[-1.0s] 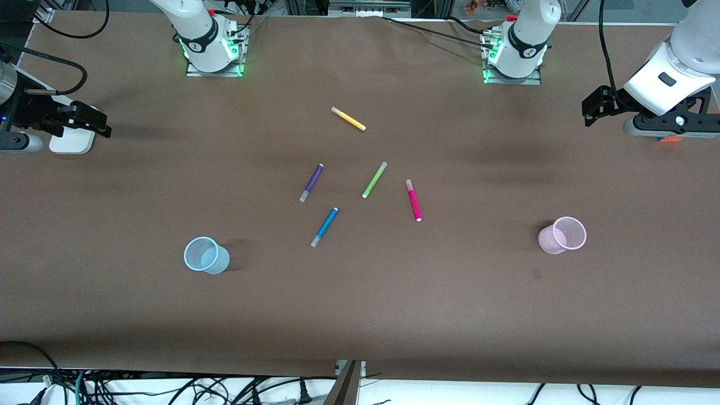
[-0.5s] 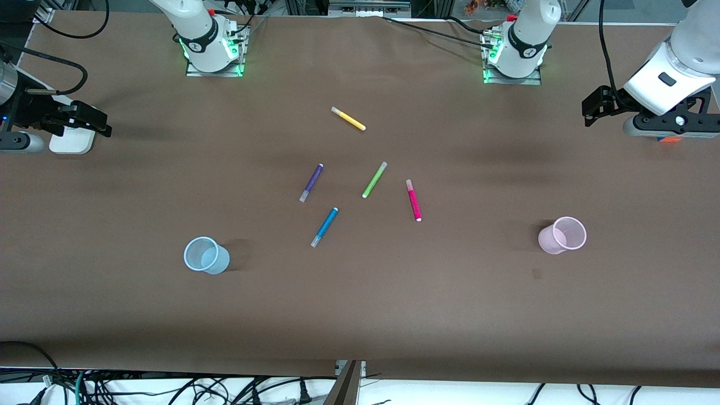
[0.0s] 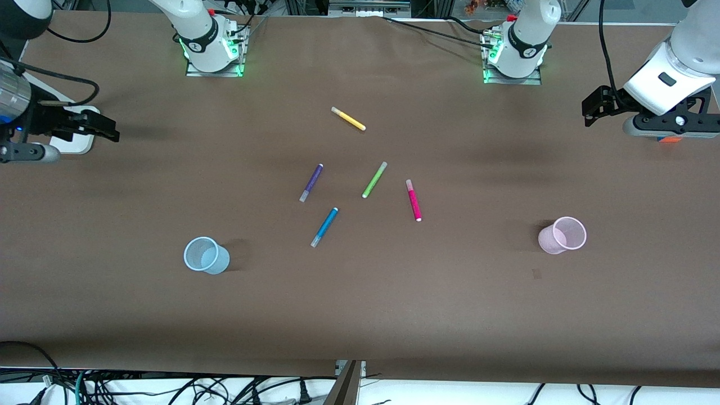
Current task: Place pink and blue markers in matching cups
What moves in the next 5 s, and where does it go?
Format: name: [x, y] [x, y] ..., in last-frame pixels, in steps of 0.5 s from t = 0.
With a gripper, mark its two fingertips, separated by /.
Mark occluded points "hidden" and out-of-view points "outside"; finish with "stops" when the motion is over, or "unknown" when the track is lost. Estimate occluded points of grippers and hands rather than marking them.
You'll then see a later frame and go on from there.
robot's left gripper: [588, 122]/[636, 124] [586, 122]/[634, 123] [574, 134]/[621, 137] [532, 148]/[574, 155] [501, 158]/[541, 161] [460, 174]/[496, 176] [427, 173]/[459, 174] [401, 181]/[430, 184] [394, 181]/[422, 183] [402, 184]/[416, 185] [407, 186]/[412, 187]
robot's right gripper: [73, 138]/[116, 138] [83, 141]/[125, 140] [83, 141]/[125, 140] [85, 141]/[127, 140] [139, 160]/[179, 165] [214, 192]/[248, 204] [265, 204]/[291, 223] [296, 223]/[319, 241] [308, 223]/[331, 238] [312, 225]/[328, 235] [310, 232]/[315, 235]

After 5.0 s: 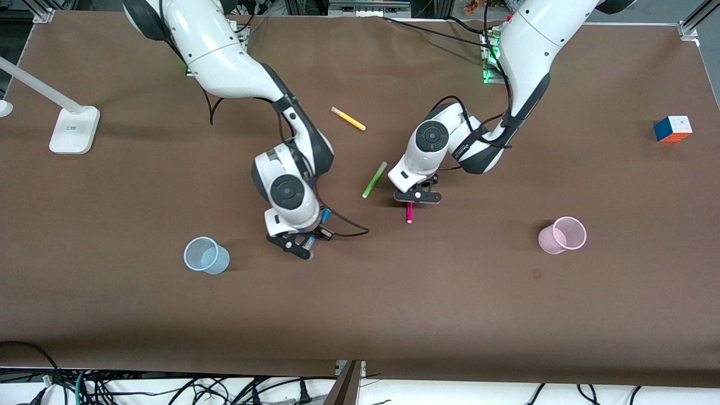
blue marker: [318, 228] [269, 225] [222, 227] [205, 236] [207, 244] [208, 255] stops
pink marker: [409, 202] [428, 204] [456, 209] [515, 219] [547, 223] hidden [566, 235] stops
robot's left gripper: [406, 186]/[412, 186] [425, 184]/[430, 184] [458, 184]/[465, 185] [522, 189]/[528, 192] [589, 194]/[595, 199] [606, 203]/[610, 208] [598, 197]/[615, 216] [571, 184]/[602, 206] [553, 180]/[593, 196] [603, 168]/[650, 179] [606, 145]/[654, 152]
robot's right gripper: [312, 232]/[317, 235] [263, 229]/[268, 232] [219, 233]/[223, 236] [203, 239]/[205, 242] [206, 241]/[208, 244] [200, 235]/[204, 248] [173, 227]/[188, 244] [111, 192]/[151, 197] [77, 146]/[123, 152] [83, 144]/[127, 150] [86, 144]/[129, 148]

